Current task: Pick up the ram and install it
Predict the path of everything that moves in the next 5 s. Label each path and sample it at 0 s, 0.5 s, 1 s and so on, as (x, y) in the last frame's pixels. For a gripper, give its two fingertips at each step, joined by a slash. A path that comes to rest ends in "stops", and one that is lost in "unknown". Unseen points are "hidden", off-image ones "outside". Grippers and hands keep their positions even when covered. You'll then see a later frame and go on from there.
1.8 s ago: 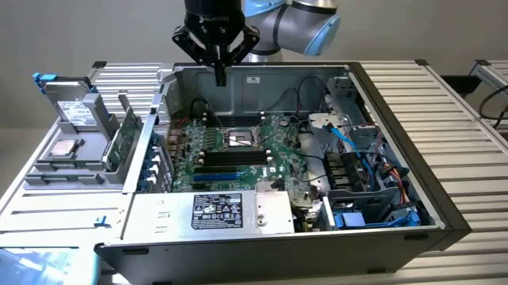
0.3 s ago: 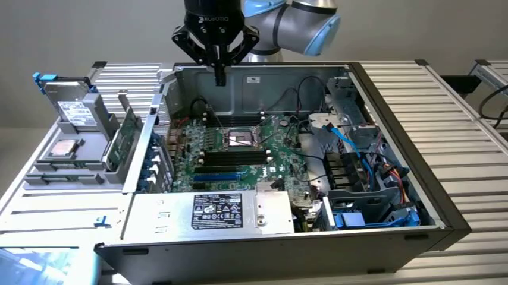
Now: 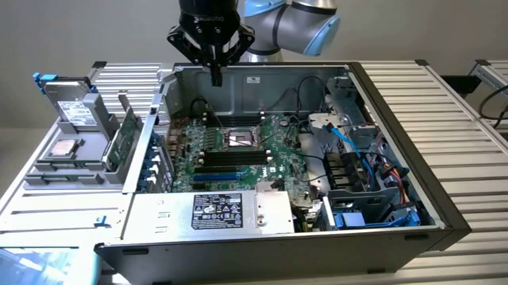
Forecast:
gripper: (217, 83)/(216, 83) (204, 83)/(203, 83) (191, 84)/(190, 84) (178, 84)/(177, 84) (164, 84)/(163, 84) (151, 85)/(150, 85) (137, 85)/(136, 85) (124, 86)/(123, 86) (110, 86)/(109, 86) (96, 86)/(95, 86) (82, 87)/(81, 87)

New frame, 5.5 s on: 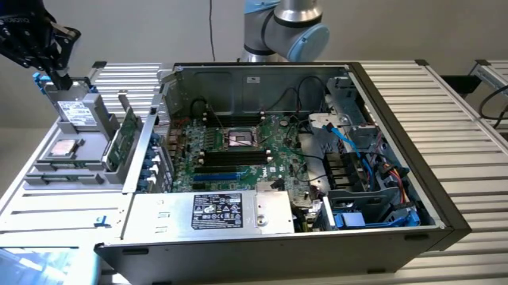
gripper: (67, 87)/(66, 87) (54, 88)/(53, 88) (42, 91)/(41, 91) (36, 94)/(35, 94) stops

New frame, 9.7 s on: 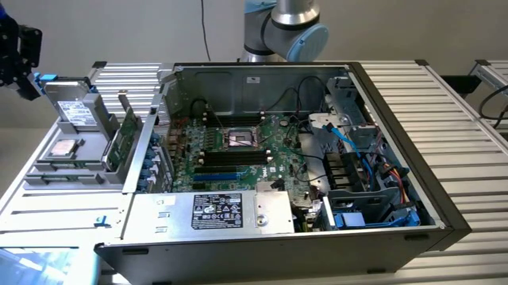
gripper: (31, 97)/(30, 98) (31, 98)/(30, 98) (30, 98)/(29, 99) (30, 99)/(29, 100) (29, 99)/(29, 100) (29, 99)/(29, 100) (31, 98)/(27, 102) (35, 93)/(22, 106) (34, 94)/(19, 109) (34, 96)/(19, 112) (33, 100)/(19, 116)

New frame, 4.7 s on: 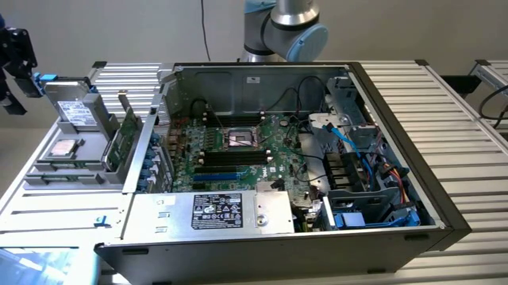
gripper: (33, 98)/(19, 113) (33, 102)/(20, 117) (32, 105)/(19, 121) (30, 107)/(17, 123) (30, 110)/(17, 126) (33, 114)/(20, 130) (35, 118)/(23, 134) (36, 124)/(25, 140) (38, 127)/(27, 143) (40, 130)/(28, 146) (43, 134)/(31, 150)

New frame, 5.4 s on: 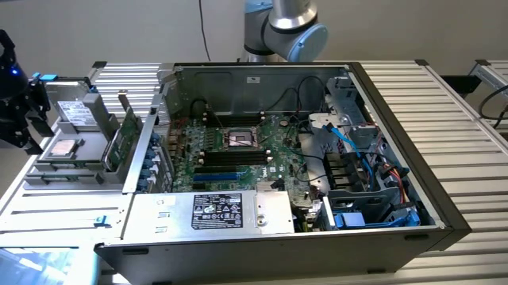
gripper: (47, 137)/(36, 153) (50, 141)/(40, 157) (53, 146)/(43, 163) (56, 150)/(46, 167) (58, 154)/(49, 170) (61, 157)/(51, 173) (63, 160)/(54, 176) (66, 162)/(57, 179) (68, 164)/(59, 181) (70, 167)/(62, 183) (72, 168)/(63, 184)

